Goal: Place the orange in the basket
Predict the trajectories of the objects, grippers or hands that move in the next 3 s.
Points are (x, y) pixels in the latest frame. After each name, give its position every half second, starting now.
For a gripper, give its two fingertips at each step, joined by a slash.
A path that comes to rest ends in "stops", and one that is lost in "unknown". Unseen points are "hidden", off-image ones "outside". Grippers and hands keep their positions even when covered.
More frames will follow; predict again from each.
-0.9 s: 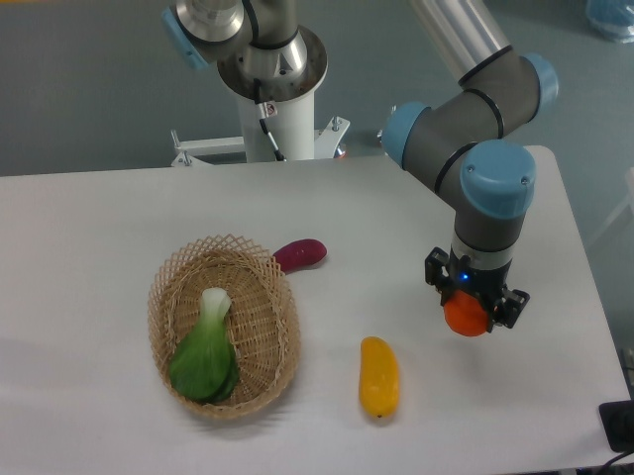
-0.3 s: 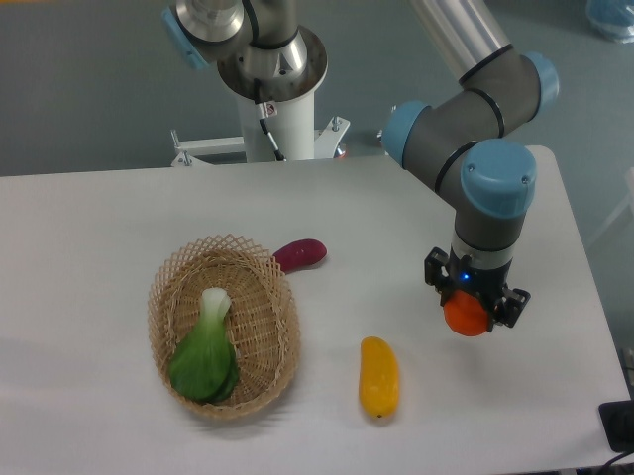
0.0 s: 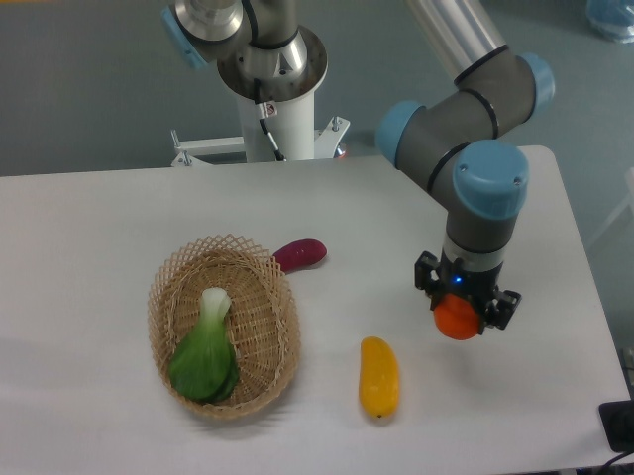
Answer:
orange: (458, 317) (388, 337) (310, 354) (250, 367) (255, 361) (256, 358) (258, 355)
gripper: (481, 327)/(439, 306) (413, 350)/(373, 328) (330, 364)/(292, 341) (262, 383)/(230, 357) (255, 387)/(214, 354) (346, 365)/(292, 341) (456, 341)/(399, 318)

